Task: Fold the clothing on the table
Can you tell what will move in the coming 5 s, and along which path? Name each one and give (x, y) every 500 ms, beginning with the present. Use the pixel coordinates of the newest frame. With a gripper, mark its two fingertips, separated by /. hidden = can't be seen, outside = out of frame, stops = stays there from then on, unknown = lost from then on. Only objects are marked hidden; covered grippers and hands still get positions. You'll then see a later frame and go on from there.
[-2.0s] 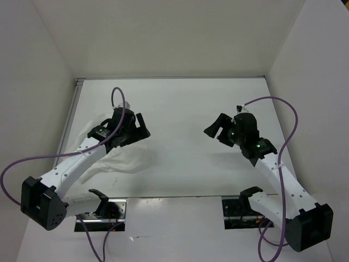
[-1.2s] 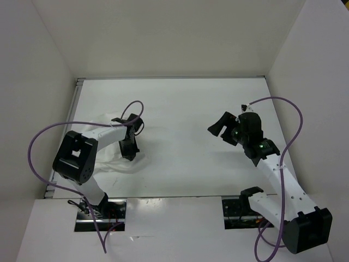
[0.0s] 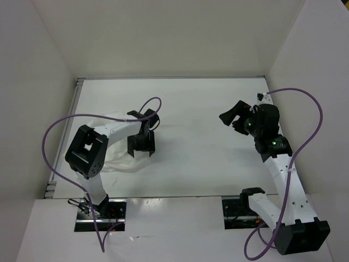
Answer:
white skirt: (109, 147) (140, 141) (163, 139) (186, 137) (197, 136) (196, 131) (193, 126) (192, 126) (187, 127) (182, 125) (183, 120)
robot's left gripper: (134, 156)/(149, 156) (181, 122)/(181, 122) (168, 116)/(180, 114) (162, 141)/(174, 139) (171, 139)/(182, 137) (177, 136)/(177, 136) (168, 130)/(168, 130) (168, 130)/(168, 130) (167, 130)/(167, 130) (154, 134)/(165, 130) (138, 131)/(150, 126)
robot's right gripper: (221, 115)/(233, 121) (222, 116)/(234, 123) (217, 119)/(228, 123) (197, 147)/(209, 147) (202, 156)/(214, 158) (204, 155)/(216, 158) (199, 150)/(209, 152) (198, 149)/(202, 149) (198, 134)/(198, 134) (208, 115)/(208, 115) (179, 108)/(179, 108)

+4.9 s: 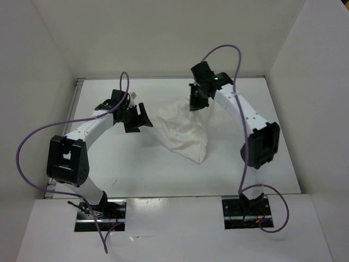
white skirt: (184, 127) (177, 87) (184, 114) (185, 126) (184, 126) (188, 124) (190, 124) (191, 124) (191, 124) (192, 124) (189, 125)
robot's left gripper: (141, 131)/(152, 126) (135, 132)/(147, 127) (145, 140)/(157, 135) (163, 152)/(174, 149) (169, 156)/(175, 155) (157, 149)/(157, 149) (146, 148)/(159, 145) (148, 159)/(158, 156) (155, 153)/(159, 152) (164, 150)/(164, 150) (150, 147)/(152, 147)
robot's right gripper: (191, 110)/(191, 110) (198, 65)/(198, 65) (213, 150)/(213, 150) (203, 140)/(203, 140) (207, 139)/(207, 139) (217, 143)/(217, 143) (217, 149)/(217, 149) (218, 150)/(218, 150) (219, 151)/(219, 151) (219, 151)/(219, 151) (216, 154)/(216, 154)

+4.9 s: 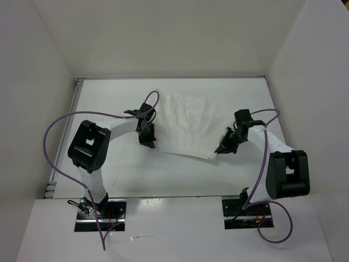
white skirt: (189, 124) (190, 125) (191, 126) (191, 126) (190, 124) (189, 123) (188, 128) (188, 132) (184, 114) (178, 84) (176, 113)
robot's left gripper: (152, 147)/(152, 147) (141, 141)/(156, 139) (137, 143)/(151, 140) (143, 148)/(156, 143) (157, 146)/(161, 145) (155, 138)/(155, 138) (151, 102)/(151, 102) (143, 109)/(143, 109) (146, 111)/(146, 111) (143, 72)/(143, 72) (146, 146)/(146, 146)
robot's right gripper: (217, 152)/(217, 152) (217, 153)/(223, 157) (211, 161)/(217, 164) (215, 158)/(215, 158) (213, 156)/(213, 156) (212, 148)/(212, 148) (221, 102)/(221, 102) (227, 112)/(227, 112) (208, 124)/(208, 124) (215, 79)/(215, 79) (204, 152)/(204, 152)

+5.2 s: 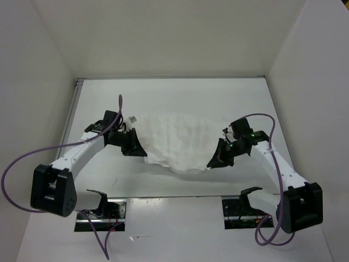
white skirt: (177, 141) (179, 134) (180, 127) (184, 120) (183, 118) (183, 118) (183, 118) (182, 119) (181, 120) (180, 122) (179, 126)
robot's left gripper: (146, 155)/(146, 155) (146, 144)/(146, 144) (150, 132)/(150, 132) (152, 114)/(153, 114) (137, 106)/(144, 99) (159, 108)/(159, 108) (154, 106)/(154, 106) (151, 108)/(151, 108) (151, 111)/(151, 111) (148, 113)/(148, 113) (177, 126)/(177, 126)
robot's right gripper: (208, 167)/(208, 167) (213, 151)/(213, 151) (210, 141)/(210, 141) (209, 115)/(213, 119) (216, 96)/(223, 102) (213, 117)/(220, 121) (210, 114)/(217, 118) (212, 118)/(225, 124) (209, 121)/(219, 126) (211, 132)/(211, 132) (212, 135)/(212, 135)

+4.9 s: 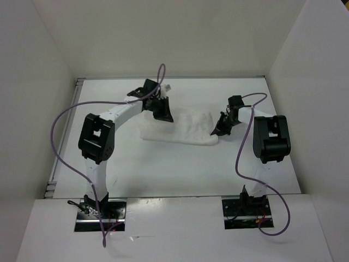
white skirt: (179, 126) (179, 126) (179, 128) (179, 130) (180, 130) (181, 130) (182, 130) (178, 131) (174, 133) (175, 133) (178, 131)
robot's left gripper: (172, 121)/(172, 121) (181, 134)/(181, 134) (188, 140)/(188, 140) (193, 141)/(193, 141) (142, 120)/(142, 120) (148, 135)/(148, 135) (164, 139)/(164, 139) (163, 141)/(163, 141) (143, 125)/(143, 125) (146, 141)/(154, 139) (160, 136)/(160, 136)
robot's right gripper: (212, 135)/(212, 135) (211, 135)/(211, 135) (207, 125)/(207, 125) (202, 123)/(202, 123) (203, 125)/(203, 125) (202, 122)/(202, 122) (183, 122)/(183, 122) (162, 129)/(167, 131) (164, 106)/(172, 109) (187, 116)/(196, 120) (189, 119)/(198, 122)

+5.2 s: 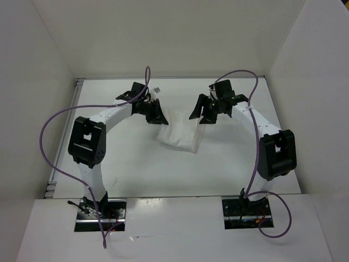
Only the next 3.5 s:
robot's left gripper: (168, 124)/(168, 124) (171, 133)/(171, 133) (162, 132)/(164, 131) (159, 131)/(160, 130) (158, 130)/(161, 129) (155, 125)/(161, 123) (145, 121)/(156, 116) (135, 149)/(147, 143)
robot's right gripper: (190, 118)/(199, 122) (191, 120)/(200, 125) (193, 122)/(196, 124) (185, 119)/(191, 122) (193, 128)/(193, 128) (207, 131)/(207, 131) (203, 121)/(210, 124) (214, 136)/(222, 142)

